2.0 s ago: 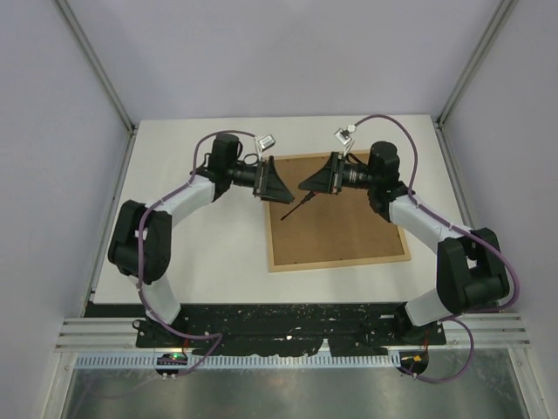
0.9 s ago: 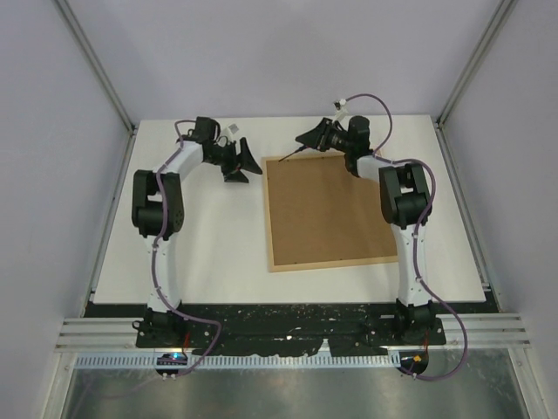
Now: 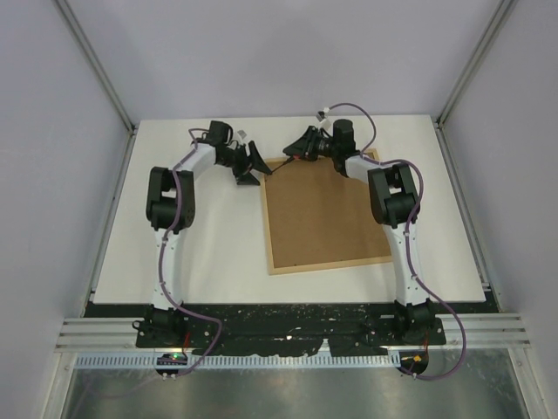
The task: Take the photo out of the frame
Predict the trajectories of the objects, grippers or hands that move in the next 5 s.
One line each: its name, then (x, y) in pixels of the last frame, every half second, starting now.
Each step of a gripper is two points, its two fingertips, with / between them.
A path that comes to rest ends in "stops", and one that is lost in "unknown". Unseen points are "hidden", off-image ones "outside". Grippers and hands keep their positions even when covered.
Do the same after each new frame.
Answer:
red and black screwdriver: (289, 161) (289, 163) (288, 163) (288, 162) (288, 161) (288, 162) (287, 163) (283, 161) (277, 161) (282, 163) (303, 157)
robot's left gripper: (260, 183)/(271, 173) (262, 182)/(270, 173) (262, 181)/(269, 174) (262, 182)/(267, 177) (262, 181)/(266, 177) (262, 181)/(266, 178) (263, 181)/(265, 178) (263, 181)/(264, 180) (264, 184)/(265, 183) (266, 184)/(267, 183) (268, 178)/(275, 170)
robot's right gripper: (284, 151)/(287, 153) (284, 156)/(287, 157) (282, 154)/(285, 155) (279, 154)/(282, 156) (284, 153)/(286, 155) (282, 154)/(284, 155) (281, 154)/(283, 155) (275, 150)/(277, 150) (260, 150)/(263, 150) (269, 152)/(271, 152) (288, 144)/(290, 146)

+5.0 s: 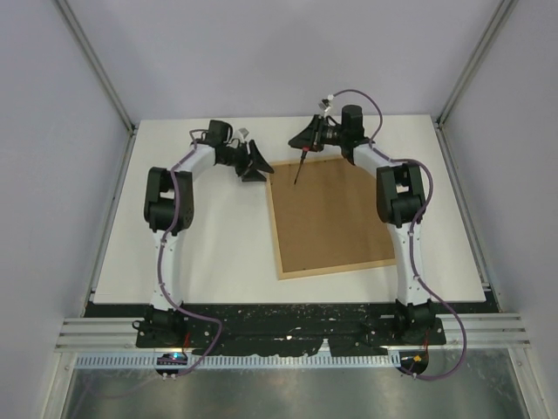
red and black screwdriver: (303, 157) (302, 158) (303, 159) (299, 163) (295, 175) (293, 180) (304, 178) (300, 170) (297, 167) (296, 171) (296, 176)
robot's left gripper: (267, 179)/(274, 172) (302, 177)/(307, 171) (304, 173)/(305, 173) (294, 182)/(294, 182) (291, 191)/(291, 191) (291, 195)/(291, 195) (264, 180)/(271, 178) (253, 180)/(263, 175) (258, 185)/(268, 179) (264, 181)/(273, 175) (265, 182)/(273, 176)
robot's right gripper: (288, 144)/(290, 146) (287, 144)/(288, 146) (288, 146)/(290, 149) (298, 153)/(301, 154) (291, 173)/(293, 175) (289, 179)/(290, 180) (300, 176)/(302, 177) (295, 160)/(298, 161) (293, 161)/(296, 164) (294, 168)/(296, 170) (293, 173)/(295, 175)

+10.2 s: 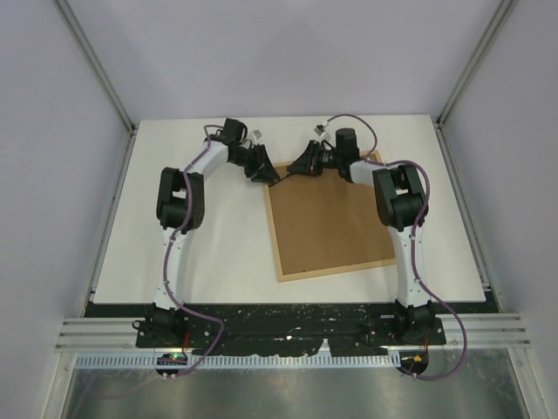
wooden picture frame with brown backing: (334, 212) (331, 212) (325, 213) (321, 214) (321, 215) (322, 216) (324, 217) (326, 217) (324, 218) (319, 223) (318, 226)
red and black screwdriver: (290, 174) (286, 174) (276, 175) (281, 172) (309, 162) (337, 152) (381, 161) (397, 176) (400, 188) (398, 199) (397, 202)
robot's left gripper: (275, 182)/(279, 178) (274, 177)/(278, 174) (247, 160)/(252, 157) (231, 189)/(235, 188) (246, 199)/(249, 198) (247, 192)/(257, 190) (250, 198)/(262, 197) (250, 195)/(258, 194) (252, 192)/(261, 191) stops
robot's right gripper: (287, 170)/(289, 172) (282, 170)/(285, 171) (271, 172)/(275, 172) (258, 175)/(263, 174) (254, 175)/(258, 174) (310, 152)/(314, 152) (382, 154)/(388, 154) (393, 173)/(399, 173) (393, 183)/(400, 183) (389, 195)/(395, 195) (389, 195)/(395, 195)

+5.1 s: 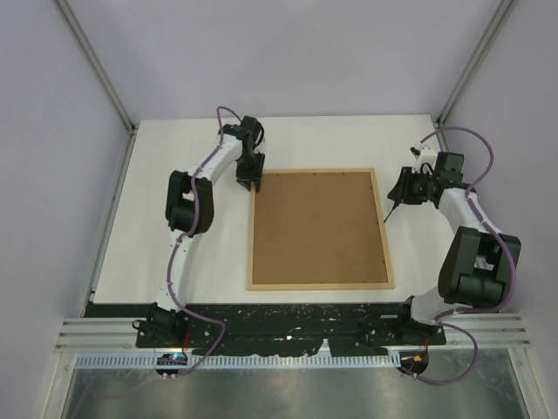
wooden picture frame with brown backing: (317, 227) (317, 229) (317, 230) (320, 234) (325, 239) (333, 241) stops
red and black screwdriver: (397, 203) (397, 204) (397, 205) (396, 206) (394, 206) (390, 206) (387, 207) stops
robot's left gripper: (252, 190)/(259, 190) (252, 192)/(259, 192) (253, 193)/(261, 193) (253, 194)/(259, 194) (263, 197)/(267, 197) (262, 195)/(269, 193) (267, 197)/(277, 197) stops
robot's right gripper: (388, 196)/(394, 196) (388, 196)/(394, 197) (388, 197)/(394, 197) (388, 196)/(394, 196) (384, 196)/(390, 196) (382, 196)/(388, 196) (379, 196)/(385, 196) stops

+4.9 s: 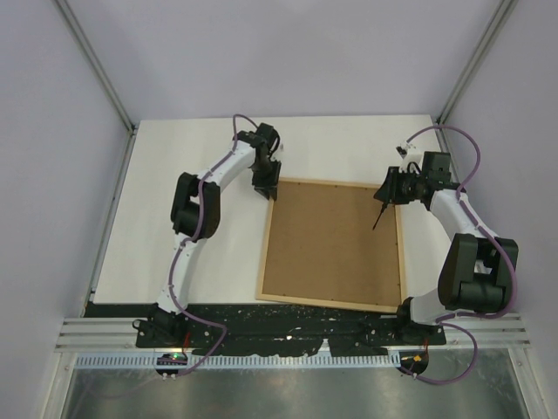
red and black screwdriver: (385, 206) (385, 206) (386, 205) (391, 201) (396, 201) (397, 192) (397, 180) (360, 154) (331, 150) hidden (396, 177)
robot's left gripper: (270, 198)/(275, 198) (271, 199)/(274, 198) (259, 189)/(273, 185) (272, 147)/(287, 167) (278, 153)/(282, 179) (277, 159)/(278, 186) (272, 171)/(273, 197) (258, 201)/(262, 226) (225, 193)/(241, 215) (227, 186)/(245, 207) (217, 192)/(237, 213)
robot's right gripper: (376, 196)/(382, 196) (376, 196)/(382, 196) (378, 195)/(384, 194) (381, 189)/(387, 187) (384, 189)/(391, 188) (393, 198)/(400, 197) (390, 174)/(396, 173) (352, 142)/(358, 139) (305, 147)/(310, 144) (374, 126)/(380, 120) (393, 182)/(397, 176)

